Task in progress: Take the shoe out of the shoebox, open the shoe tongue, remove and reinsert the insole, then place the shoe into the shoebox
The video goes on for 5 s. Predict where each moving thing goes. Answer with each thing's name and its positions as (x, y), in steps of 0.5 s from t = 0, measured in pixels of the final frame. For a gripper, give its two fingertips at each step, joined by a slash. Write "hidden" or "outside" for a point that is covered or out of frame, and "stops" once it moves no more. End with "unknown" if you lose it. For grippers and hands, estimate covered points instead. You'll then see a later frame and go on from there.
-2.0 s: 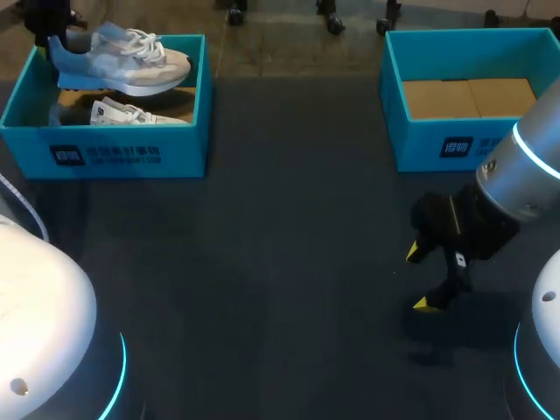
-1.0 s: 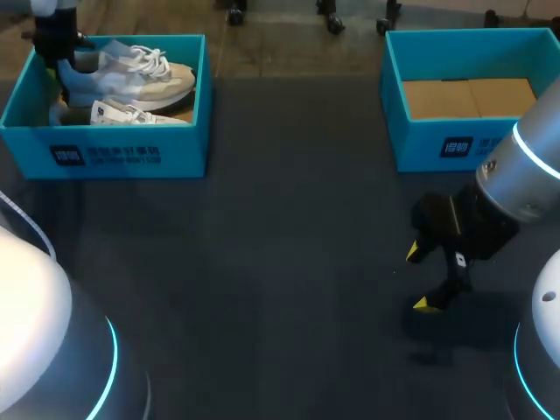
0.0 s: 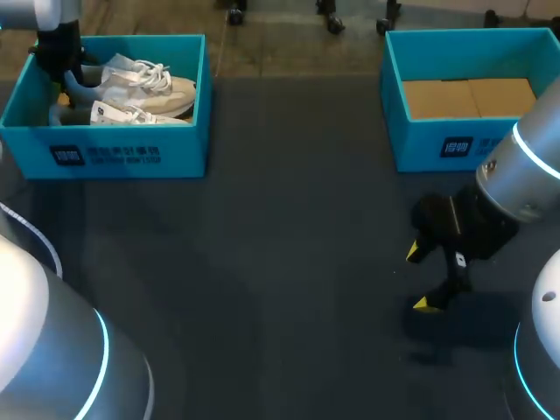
white sneaker with black logo: (121, 130) (121, 130) (121, 130) (121, 130) (121, 130) (121, 130) (121, 130) (121, 130) (121, 130) (119, 127) (114, 111)
robot's left gripper: (74, 92)/(64, 91) (87, 87)/(55, 84) (86, 67)/(47, 66) (73, 68)/(31, 67) (67, 87)/(23, 84) (71, 113)/(28, 111) (74, 127)/(34, 125) (74, 134)/(43, 132) (66, 140)/(50, 139) (60, 138)/(52, 137) (49, 119)/(40, 118)

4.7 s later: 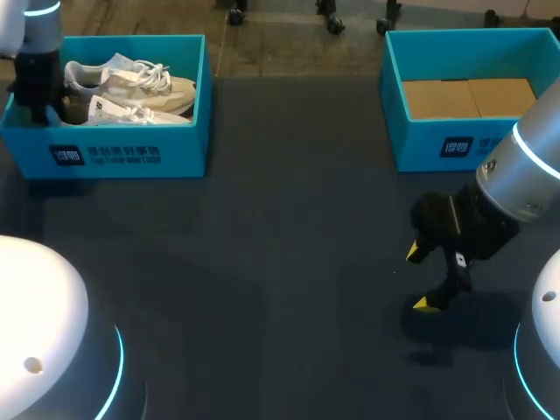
white sneaker with black logo: (119, 126) (111, 102) (102, 77) (100, 70) (109, 86) (136, 146) (162, 186) (189, 226) (208, 246) (234, 267) (266, 288)
robot's left gripper: (57, 133)/(49, 132) (45, 108)/(36, 108) (32, 80)/(23, 79) (18, 59)/(8, 58) (28, 82)/(17, 81) (51, 144)/(39, 142) (59, 168)/(48, 167) (98, 204)/(87, 202) (124, 231)/(114, 229) (152, 253)/(142, 252) (188, 269)/(179, 268)

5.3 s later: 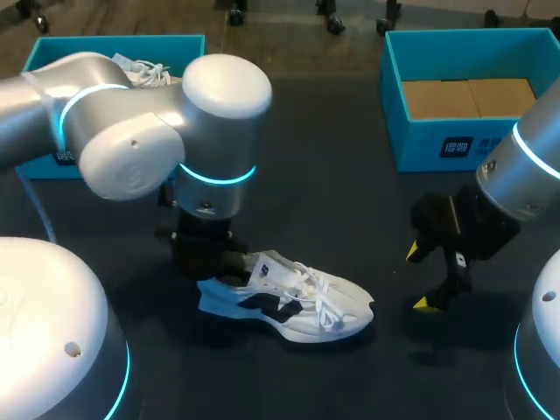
white sneaker with black logo: (285, 300) (301, 307) (306, 307) stops
robot's left gripper: (199, 277)/(190, 276) (216, 283)/(207, 282) (224, 288)/(215, 286) (233, 290)/(213, 287) (243, 280)/(194, 274) (212, 260)/(158, 270) (202, 256)/(149, 270) (176, 230)/(126, 255) (167, 226)/(128, 253) (155, 237)/(120, 266) (151, 242)/(120, 274)

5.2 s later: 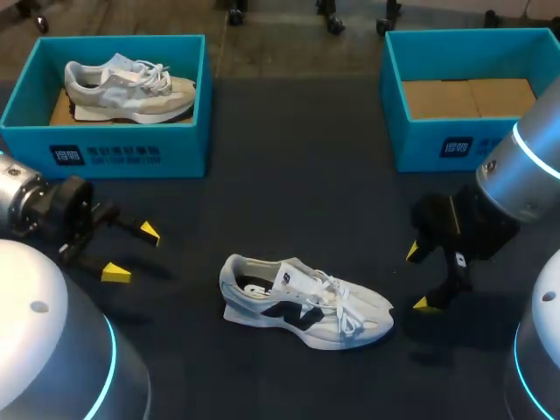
robot's left gripper: (157, 244)/(131, 276) (156, 253)/(133, 288) (177, 257)/(157, 294) (200, 257)/(184, 293) (209, 258)/(192, 292) (220, 261)/(205, 299) (227, 262)/(214, 300) (235, 264)/(222, 302) (247, 273)/(234, 310) (257, 277)/(244, 315) (265, 279)/(254, 317)

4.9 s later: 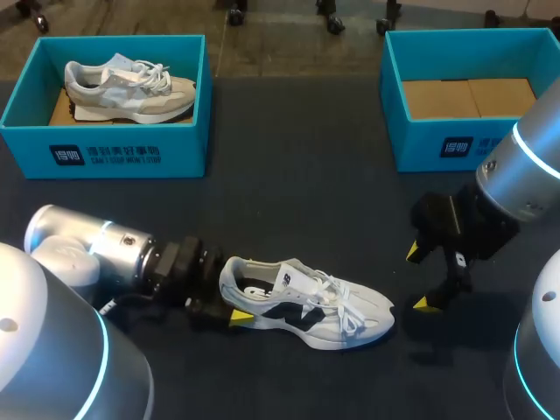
white sneaker with black logo: (306, 306) (305, 298) (305, 294) stops
robot's left gripper: (264, 279)/(253, 317) (263, 277)/(255, 313) (259, 274)/(256, 310) stops
robot's right gripper: (420, 309)/(413, 265) (420, 309)/(413, 265) (420, 309)/(413, 265) (420, 309)/(413, 265) (420, 309)/(413, 265) (417, 311)/(418, 271) (389, 300)/(412, 269) (384, 294)/(414, 268) (351, 290)/(396, 276) (315, 280)/(365, 270) (303, 276)/(354, 264)

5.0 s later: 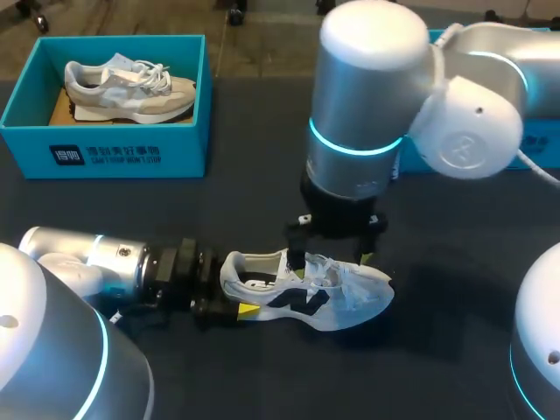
robot's right gripper: (303, 276)/(354, 264) (280, 267)/(333, 256) (269, 268)/(320, 257) (268, 270)/(317, 258) (273, 272)/(321, 262) (283, 277)/(331, 267) (295, 274)/(340, 266) (307, 273)/(331, 268) (319, 265)/(320, 265) (345, 266)/(347, 265) (368, 272)/(370, 272)

